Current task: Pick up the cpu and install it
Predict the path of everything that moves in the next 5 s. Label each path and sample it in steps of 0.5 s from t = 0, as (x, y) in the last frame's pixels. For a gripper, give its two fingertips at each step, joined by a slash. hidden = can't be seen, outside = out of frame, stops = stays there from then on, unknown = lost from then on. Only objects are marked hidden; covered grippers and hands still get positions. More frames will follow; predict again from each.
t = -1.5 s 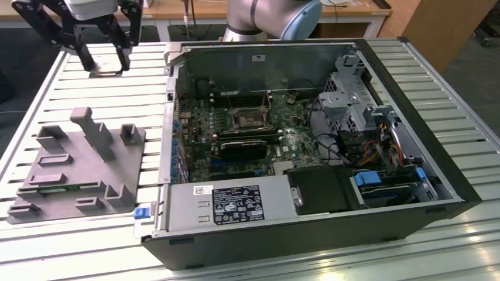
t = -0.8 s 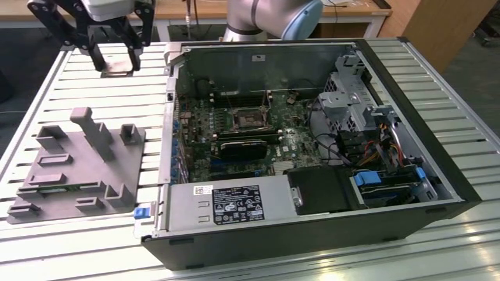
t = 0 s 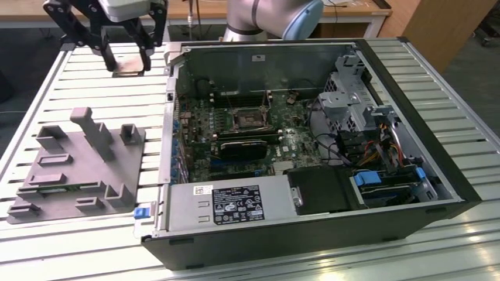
silver CPU chip: (129, 66) (134, 66) (139, 66) (144, 66) (151, 66) (158, 65) (164, 62) (175, 60) (185, 59) (194, 57) (204, 55)
robot gripper: (112, 68)/(147, 67) (118, 68)/(152, 67) (123, 68)/(157, 67) (128, 68)/(162, 67) (134, 68)/(169, 67) (142, 67)/(176, 66) (148, 65)/(181, 63) (159, 63)/(192, 61) (169, 61)/(202, 59) (179, 59)/(211, 58) (189, 57)/(220, 56)

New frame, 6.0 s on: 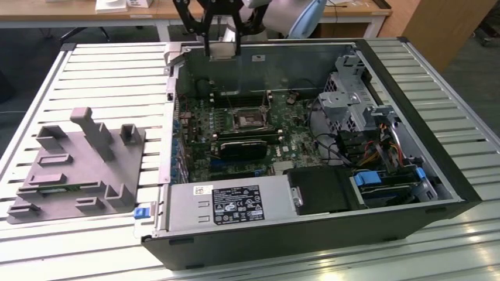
silver CPU chip: (223, 52) (230, 51) (236, 50) stops
robot gripper: (208, 54)/(238, 52) (216, 53)/(246, 52) (221, 52)/(251, 52) (222, 52)/(253, 52) (223, 52)/(253, 52) (223, 52)/(253, 53) stops

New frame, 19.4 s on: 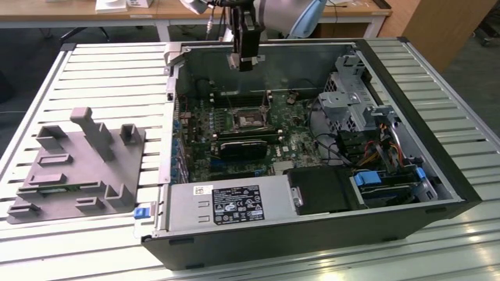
silver CPU chip: (243, 59) (243, 60) (243, 61) (243, 62) (243, 63) (243, 64) (244, 66) (244, 69) (244, 71) (244, 74) (244, 77)
robot gripper: (241, 53)/(245, 69) (241, 54)/(245, 69) (241, 54)/(245, 70) (241, 55)/(245, 71) (241, 56)/(245, 72) (242, 58)/(245, 73) (242, 60)/(245, 75) (242, 63)/(246, 77) (242, 65)/(246, 80) (242, 68)/(246, 83) (243, 71)/(246, 86)

